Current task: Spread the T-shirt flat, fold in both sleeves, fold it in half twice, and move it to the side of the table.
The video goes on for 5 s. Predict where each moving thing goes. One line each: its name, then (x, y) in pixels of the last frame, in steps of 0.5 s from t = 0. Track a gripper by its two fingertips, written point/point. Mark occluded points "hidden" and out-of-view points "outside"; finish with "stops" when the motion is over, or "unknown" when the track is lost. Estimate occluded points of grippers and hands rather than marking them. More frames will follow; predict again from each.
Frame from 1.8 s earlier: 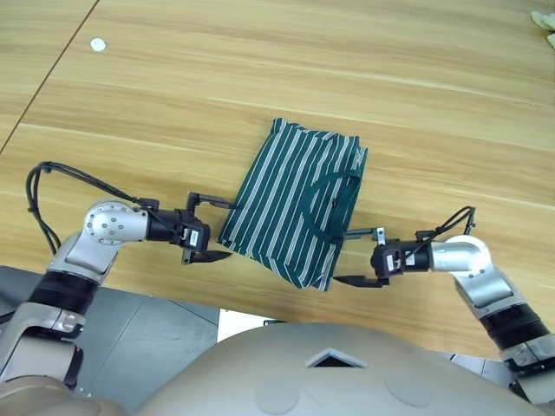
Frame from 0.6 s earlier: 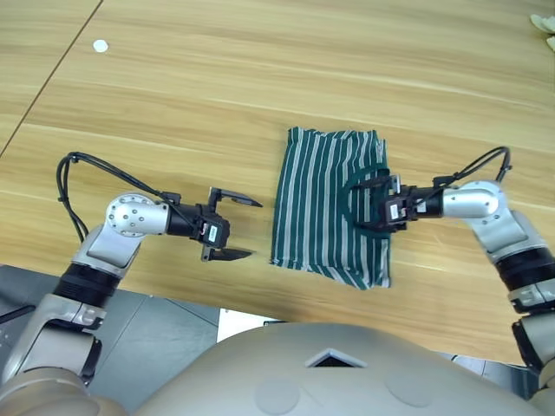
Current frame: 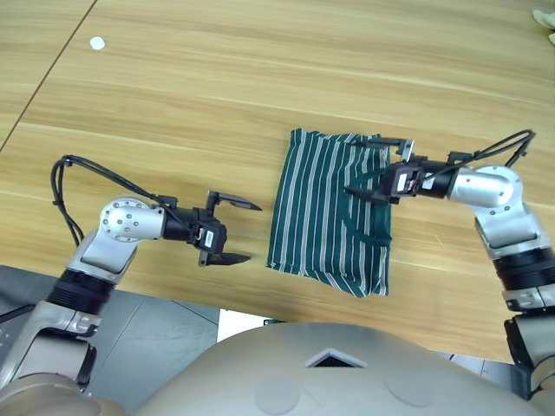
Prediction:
left gripper: (262, 209)/(251, 257) (272, 220)/(259, 268) (281, 229)/(267, 272) (284, 238)/(271, 266) (277, 248)/(270, 263) (272, 252)/(266, 261) (266, 251)/(261, 260) (262, 249)/(258, 260) (269, 248)/(264, 262) (276, 247)/(269, 263) (273, 244)/(266, 260)
right gripper: (349, 143)/(344, 188) (359, 218)/(364, 259) (365, 263)/(376, 299) (368, 265)/(376, 289) (369, 269)/(375, 280) (368, 270)/(372, 277) stops

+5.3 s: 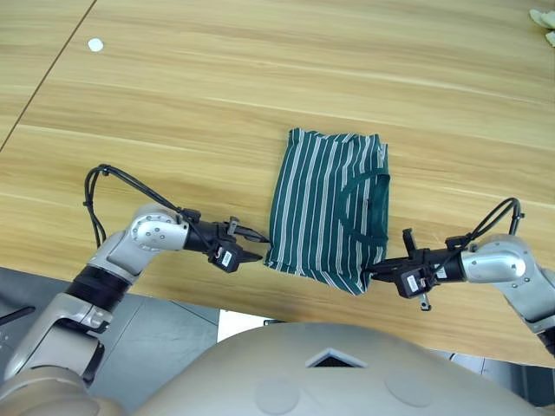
green striped T-shirt: (330, 212) (330, 212) (329, 212) (329, 211) (328, 211) (317, 222) (317, 221) (318, 198) (319, 185) (321, 172) (322, 168)
left gripper: (270, 242)/(263, 257) (278, 242)/(268, 269) (281, 247)/(271, 271) (279, 253)/(273, 267) (277, 259)/(275, 263) (267, 272)/(265, 278) (272, 257)/(271, 263) (276, 185)/(277, 193) (278, 162)/(279, 169) (280, 140)/(280, 145) (278, 137)/(281, 152)
right gripper: (366, 270)/(370, 276) (365, 268)/(370, 276) (363, 267)/(368, 275) (362, 266)/(367, 274) (361, 265)/(366, 273) (366, 275)/(371, 283) (359, 254)/(364, 262) (360, 208)/(364, 217) (363, 174)/(363, 185) (366, 140)/(362, 154) (347, 121)/(339, 146)

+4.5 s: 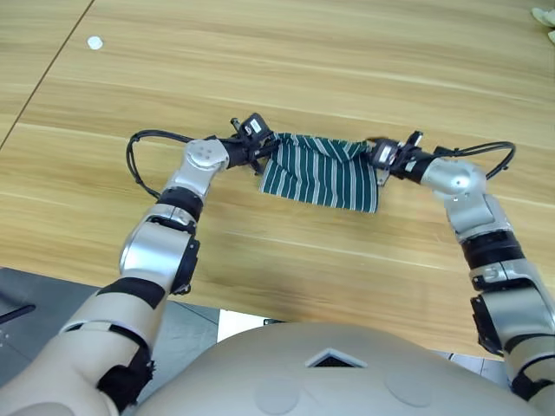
green striped T-shirt: (321, 172) (322, 168) (322, 164) (324, 161) (325, 159) (336, 148) (371, 126) (403, 131) (426, 150) (446, 171) (467, 187)
left gripper: (280, 140)/(280, 145) (278, 137)/(281, 152) (275, 134)/(282, 160) (279, 136)/(282, 164) (270, 121)/(276, 149) (227, 71)/(248, 92) (163, 12)/(194, 15) (148, 0)/(183, 0) (147, 2)/(182, 5) (147, 5)/(181, 10) (148, 8)/(180, 15)
right gripper: (366, 140)/(362, 154) (347, 121)/(339, 146) (328, 103)/(316, 138) (343, 92)/(324, 132) (360, 76)/(334, 120) (348, 69)/(323, 114) (403, 85)/(368, 120) (442, 100)/(402, 132) (430, 124)/(399, 159) (405, 151)/(388, 190) (396, 164)/(387, 205)

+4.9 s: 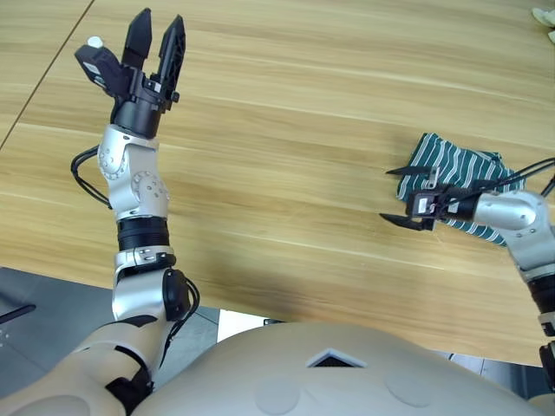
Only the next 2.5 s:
green striped T-shirt: (462, 188) (486, 184) (510, 180) (514, 176) stops
left gripper: (147, 8)/(179, 15) (153, 10)/(184, 17) (158, 13)/(189, 20) (154, 28)/(186, 31) (129, 22)/(159, 18) (119, 71)/(145, 64)
right gripper: (386, 172)/(379, 214) (439, 129)/(418, 170) (492, 86)/(457, 127) (409, 0)/(348, 21) (361, 21)/(300, 26) (377, 106)/(336, 108)

